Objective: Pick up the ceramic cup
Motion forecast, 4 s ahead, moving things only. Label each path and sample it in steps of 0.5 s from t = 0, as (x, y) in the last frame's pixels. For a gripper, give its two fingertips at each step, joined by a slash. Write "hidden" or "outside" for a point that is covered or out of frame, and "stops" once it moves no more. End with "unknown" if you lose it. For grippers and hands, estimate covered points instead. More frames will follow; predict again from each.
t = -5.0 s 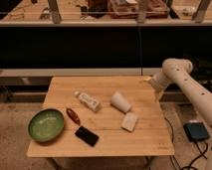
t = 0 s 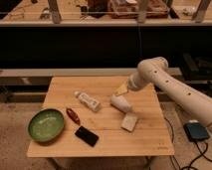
robot's right gripper: (135, 89)/(117, 95) (133, 88)/(115, 95) (122, 87)/(111, 102) (123, 89)/(112, 103) (123, 94)/(112, 106) (123, 95)/(110, 106) (123, 96)/(109, 103) (118, 96)/(113, 98) (117, 93)/(113, 95)

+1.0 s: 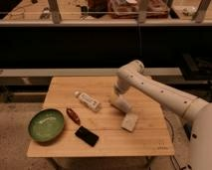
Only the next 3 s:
robot's right gripper: (122, 87)/(111, 102) (123, 89)/(112, 103) (123, 94)/(112, 106) (123, 95)/(110, 106) (123, 96)/(109, 103) (118, 96)/(113, 98) (117, 93)/(113, 95)

